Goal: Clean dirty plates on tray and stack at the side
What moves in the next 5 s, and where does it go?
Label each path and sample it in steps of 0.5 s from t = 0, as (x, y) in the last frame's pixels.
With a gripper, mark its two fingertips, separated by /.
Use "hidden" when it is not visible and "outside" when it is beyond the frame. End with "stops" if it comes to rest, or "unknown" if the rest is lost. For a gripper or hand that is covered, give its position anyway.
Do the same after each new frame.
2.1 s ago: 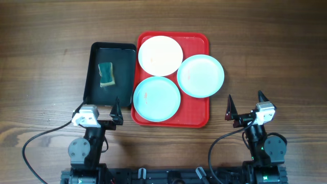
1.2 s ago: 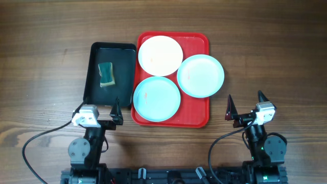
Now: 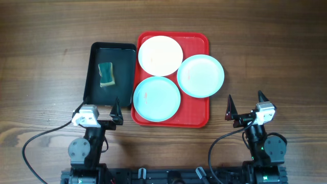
robot's left gripper: (90, 96)/(117, 97) (93, 96)/(118, 98) (98, 97)/(121, 98) (90, 87)/(116, 86) (100, 77)/(124, 68) (93, 79)/(118, 69) (105, 73)/(105, 73) (104, 74)/(110, 72) (101, 74)/(108, 72) (98, 73)/(110, 70) (100, 75)/(109, 72)
robot's right gripper: (230, 95)/(258, 91) (228, 95)/(255, 91) (221, 99)/(243, 93) (224, 82)/(247, 78) (207, 75)/(227, 79) (187, 80)/(195, 80) (179, 87)/(193, 87) (178, 93)/(185, 93) (180, 98)/(184, 99) (179, 99)/(180, 99) (179, 99)/(181, 99)

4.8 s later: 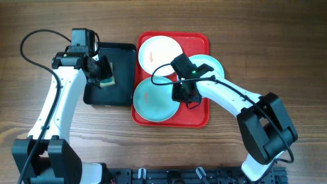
green and yellow sponge: (107, 75) (107, 75) (107, 75) (107, 75) (107, 75) (107, 75) (107, 75) (107, 75) (108, 73) (110, 66) (111, 63)
robot's left gripper: (100, 74)/(109, 71) (100, 75)/(109, 72) (99, 76)/(113, 73) (101, 74)/(114, 73) (98, 73)/(111, 71) (101, 74)/(112, 73) (103, 73)/(111, 72) (104, 74)/(111, 72) (108, 74)/(108, 74) (105, 61)/(105, 61) (113, 62)/(113, 62)

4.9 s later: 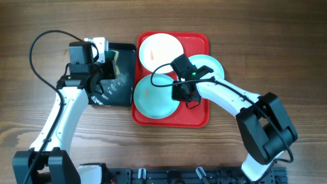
green and yellow sponge: (111, 63) (112, 64) (112, 66) (111, 64) (113, 64) (123, 70) (140, 83) (145, 89) (144, 92) (146, 93) (148, 93)
robot's left gripper: (113, 62)/(113, 62) (113, 62)/(113, 62) (113, 64)/(114, 64) (114, 64)/(114, 64) (111, 63)/(111, 63) (127, 69)/(127, 69) (146, 82)/(146, 82) (146, 87)/(146, 87) (144, 91)/(144, 91) (146, 91)/(146, 91) (152, 93)/(152, 93)

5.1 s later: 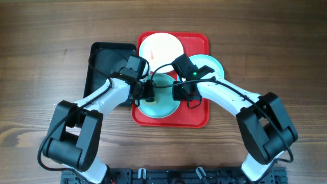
green and yellow sponge: (148, 94) (152, 95) (159, 97) (163, 97) (165, 96) (154, 86) (134, 79) (118, 80) (118, 81) (118, 81) (113, 70)
mint green plate: (158, 96) (158, 96) (157, 96) (157, 96) (156, 96) (155, 96) (155, 97) (155, 97) (157, 94) (163, 81) (157, 58)
robot's left gripper: (153, 93)/(153, 93) (156, 94)/(156, 94) (163, 96)/(163, 96) (167, 97)/(167, 97) (170, 97)/(170, 97) (158, 82)/(158, 82) (119, 76)/(119, 76) (118, 79)/(118, 79) (118, 79)/(118, 79) (118, 79)/(118, 79) (112, 69)/(112, 69)
robot's right gripper: (180, 96)/(180, 96) (179, 96)/(179, 96) (179, 96)/(179, 96) (179, 96)/(179, 96) (178, 96)/(178, 96) (177, 97)/(177, 97) (175, 98)/(178, 98) (175, 99)/(180, 99) (178, 99)/(178, 99) (191, 81)/(191, 81) (182, 59)/(182, 59)

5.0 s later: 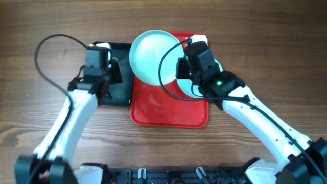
mint green plate: (157, 58) (171, 34) (173, 26) (167, 29) (168, 29) (177, 27) (217, 21) (246, 38) (240, 54) (237, 58) (237, 58)
robot's right gripper: (182, 59)/(182, 59) (187, 42)/(187, 42) (196, 23)/(196, 23) (184, 20)/(185, 20) (185, 20)/(186, 20) (191, 24)/(192, 24) (236, 22)/(236, 22) (272, 53)/(272, 53) (260, 63)/(260, 64) (251, 65)/(260, 70) (224, 62)/(235, 64)

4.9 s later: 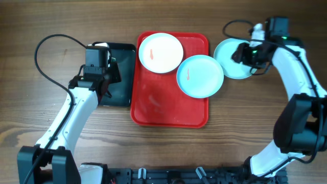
light blue plate: (200, 76) (201, 76) (185, 86) (169, 96) (159, 101) (156, 102) (157, 101) (157, 101) (157, 100) (157, 94) (156, 93)
robot's left gripper: (111, 69)/(111, 69) (111, 69)/(111, 69) (111, 69)/(111, 69) (111, 70)/(111, 70) (111, 70)/(111, 70) (111, 70)/(111, 70) (111, 70)/(111, 70) (111, 70)/(111, 70) (111, 70)/(111, 70) (112, 70)/(112, 70) (118, 71)/(118, 71)
robot's right gripper: (231, 58)/(241, 61) (223, 76)/(225, 76) (217, 85)/(217, 85) (192, 94)/(192, 94) (179, 93)/(179, 93) (177, 86)/(182, 86) (177, 86)/(182, 85) (176, 86)/(181, 85) (171, 86)/(178, 85) (177, 87)/(177, 87) (177, 89)/(177, 89)

